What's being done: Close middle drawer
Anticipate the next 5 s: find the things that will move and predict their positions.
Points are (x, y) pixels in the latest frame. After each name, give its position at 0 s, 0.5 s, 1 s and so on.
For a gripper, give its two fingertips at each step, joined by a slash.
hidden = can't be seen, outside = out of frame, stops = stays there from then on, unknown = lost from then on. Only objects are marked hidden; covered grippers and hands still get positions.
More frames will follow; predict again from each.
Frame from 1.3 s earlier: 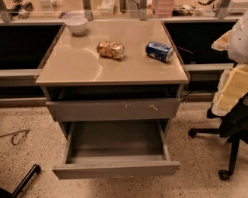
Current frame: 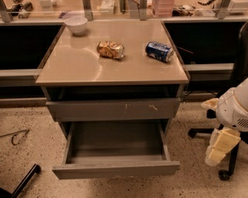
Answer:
gray wooden drawer: (116, 148) (116, 148) (116, 148) (116, 148) (116, 148) (116, 148) (116, 148) (116, 148) (116, 145) (116, 138) (116, 136)
robot gripper: (202, 105)/(210, 163) (194, 125)/(206, 176) (185, 144)/(203, 189) (179, 157)/(199, 196) (177, 158)/(198, 196) (173, 162)/(193, 196) (169, 166)/(189, 196) (166, 168)/(185, 196) (162, 167)/(177, 196) (154, 158)/(169, 195) (148, 155)/(163, 192)

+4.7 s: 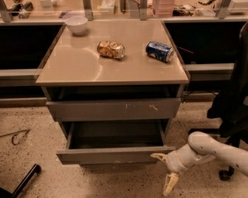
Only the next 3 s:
gray wooden drawer: (116, 136) (116, 135) (115, 131) (115, 126) (115, 125) stops
robot gripper: (152, 155)/(166, 194) (147, 155)/(162, 191) (134, 150)/(152, 183) (133, 146)/(150, 181) (126, 143)/(144, 177) (127, 141)/(142, 176) (131, 137)/(142, 171)

